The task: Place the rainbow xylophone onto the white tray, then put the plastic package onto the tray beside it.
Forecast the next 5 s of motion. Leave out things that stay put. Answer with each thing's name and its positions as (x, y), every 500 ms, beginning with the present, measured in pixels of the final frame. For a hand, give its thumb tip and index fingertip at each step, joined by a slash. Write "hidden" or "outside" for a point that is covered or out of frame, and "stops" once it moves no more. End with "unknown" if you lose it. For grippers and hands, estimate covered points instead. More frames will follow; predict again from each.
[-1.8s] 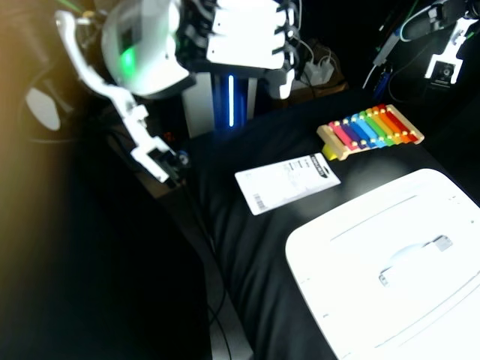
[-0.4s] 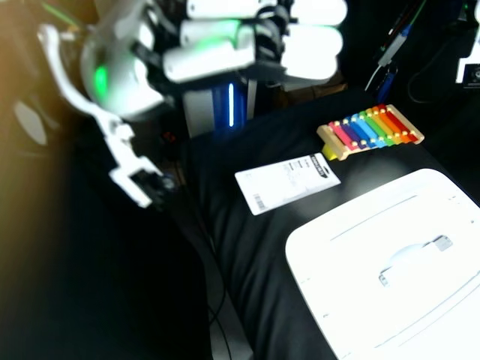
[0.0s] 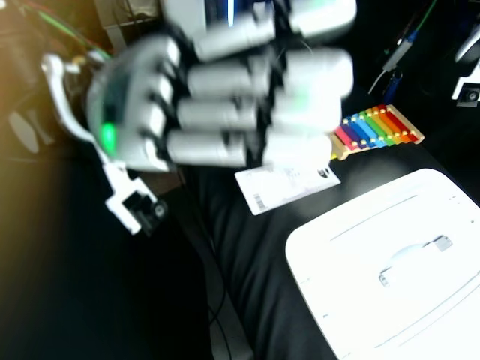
left robot hand: (274, 30)/(354, 9) (265, 96)/(358, 109) (265, 104)/(355, 122) (266, 105)/(356, 127) (268, 106)/(358, 129) (270, 107)/(359, 128) (271, 107)/(360, 127) (273, 108)/(361, 126) (273, 107)/(361, 120) (274, 106)/(361, 114) (273, 105)/(360, 114)
right robot hand: (456, 60)/(478, 45) (424, 87)/(478, 94) (405, 61)/(465, 86) (375, 52)/(410, 107) (357, 79)/(376, 135) (350, 92)/(365, 145) (345, 99)/(357, 149) (341, 106)/(350, 154) (344, 111)/(346, 155) (349, 114)/(344, 156) (353, 115)/(350, 159)

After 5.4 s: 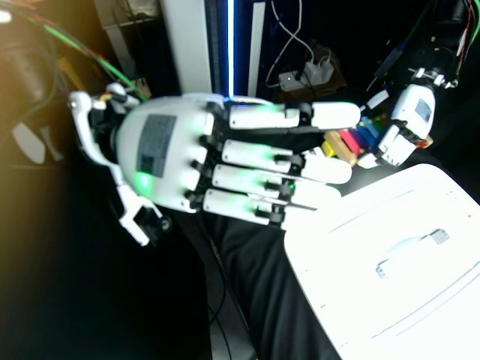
rainbow xylophone: (379, 137) (395, 137) (427, 143) (455, 169) (469, 202) (458, 225) (449, 237) (440, 240) (435, 242) stops
left robot hand: (273, 106)/(360, 115) (274, 108)/(362, 114) (276, 109)/(364, 116) (278, 108)/(366, 123) (281, 107)/(368, 129) (284, 108)/(371, 128) (286, 107)/(372, 125) (287, 106)/(373, 121) (285, 103)/(374, 115) (280, 96)/(376, 107) (275, 90)/(378, 99)
right robot hand: (357, 115)/(359, 164) (364, 117)/(379, 163) (389, 128)/(426, 174) (415, 153)/(463, 208) (426, 182)/(478, 247) (416, 206)/(466, 272) (407, 217)/(455, 284) (400, 220)/(445, 287) (396, 214)/(445, 278) (399, 194)/(461, 251) (402, 174)/(477, 223)

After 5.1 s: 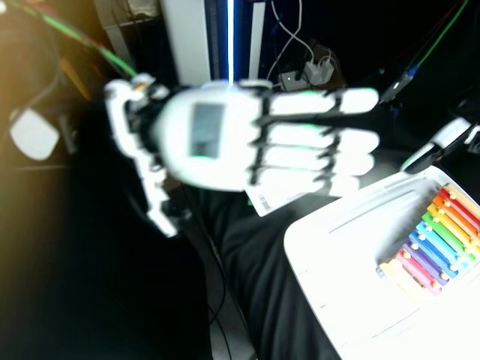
white plastic package: (287, 183) (287, 183) (287, 183) (287, 183) (287, 183) (287, 183) (287, 182) (287, 181) (285, 175) (284, 169) (282, 164)
left robot hand: (275, 88)/(378, 97) (277, 113)/(363, 124) (278, 135)/(348, 148) (270, 142)/(338, 157) (262, 147)/(326, 163) (257, 154)/(311, 166) (253, 159)/(306, 169) (253, 166)/(305, 182) (256, 166)/(306, 184) (260, 165)/(307, 187) (263, 165)/(307, 189)
right robot hand: (403, 169)/(478, 218) (406, 159)/(478, 206) (408, 149)/(478, 197) (405, 146)/(478, 199) (401, 144)/(478, 199) (401, 150)/(473, 201) (397, 146)/(469, 201) (395, 148)/(467, 202) (393, 148)/(464, 202) (392, 148)/(460, 201) (390, 148)/(457, 201)

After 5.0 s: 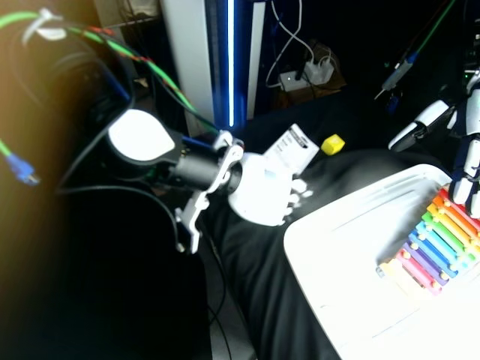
white plastic package: (282, 164) (285, 160) (288, 157) (291, 155) (291, 155) (291, 155) (289, 154) (286, 154) (287, 155) stops
left robot hand: (263, 165)/(307, 189) (263, 161)/(310, 183) (263, 156)/(313, 177) (264, 151)/(318, 168) (270, 143)/(326, 149) (274, 142)/(327, 141) (273, 146)/(318, 148) (276, 148)/(313, 151) (278, 150)/(313, 154) stops
right robot hand: (390, 148)/(457, 201) (390, 149)/(457, 202) (390, 149)/(456, 202) (389, 150)/(454, 203) (384, 151)/(446, 205) stops

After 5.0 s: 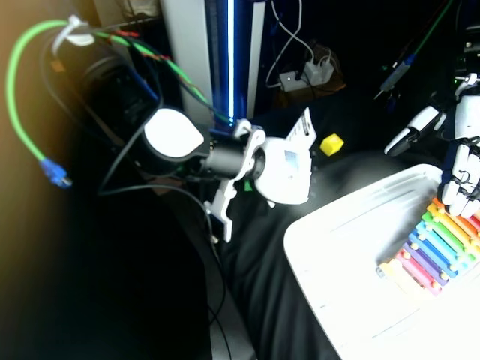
white plastic package: (289, 157) (293, 163) (299, 169) (310, 176) (328, 185) (353, 199) (372, 214) (372, 219) (363, 224) (358, 235) (359, 243)
left robot hand: (281, 153)/(313, 157) (285, 157)/(318, 159) (292, 161)/(326, 161) (304, 165)/(340, 165) (324, 172)/(361, 172) (349, 186)/(388, 185) (369, 201)/(407, 202) (367, 208)/(404, 212) (354, 213)/(390, 223) (341, 220)/(385, 233) (330, 207)/(391, 221)
right robot hand: (385, 153)/(447, 203) (386, 154)/(447, 204) (387, 155)/(448, 204) (389, 155)/(448, 203) (391, 157)/(449, 204) (391, 157)/(449, 204) (391, 157)/(449, 204) (391, 156)/(447, 203) (390, 156)/(445, 202) (391, 155)/(445, 200) (393, 148)/(450, 185)

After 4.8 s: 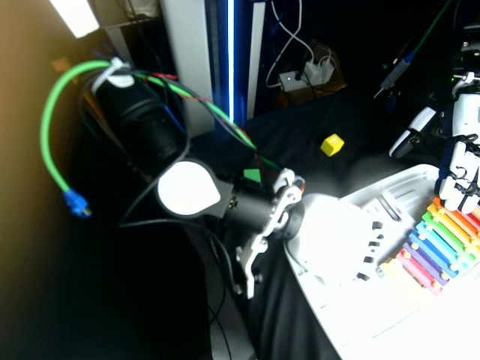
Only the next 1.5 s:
white plastic package: (358, 241) (360, 246) (363, 250) (365, 254)
left robot hand: (334, 222)/(384, 234) (324, 186)/(400, 202) (314, 149)/(417, 170) (306, 120)/(430, 144)
right robot hand: (391, 155)/(445, 200) (395, 138)/(457, 163) (400, 120)/(470, 127) (403, 106)/(478, 97)

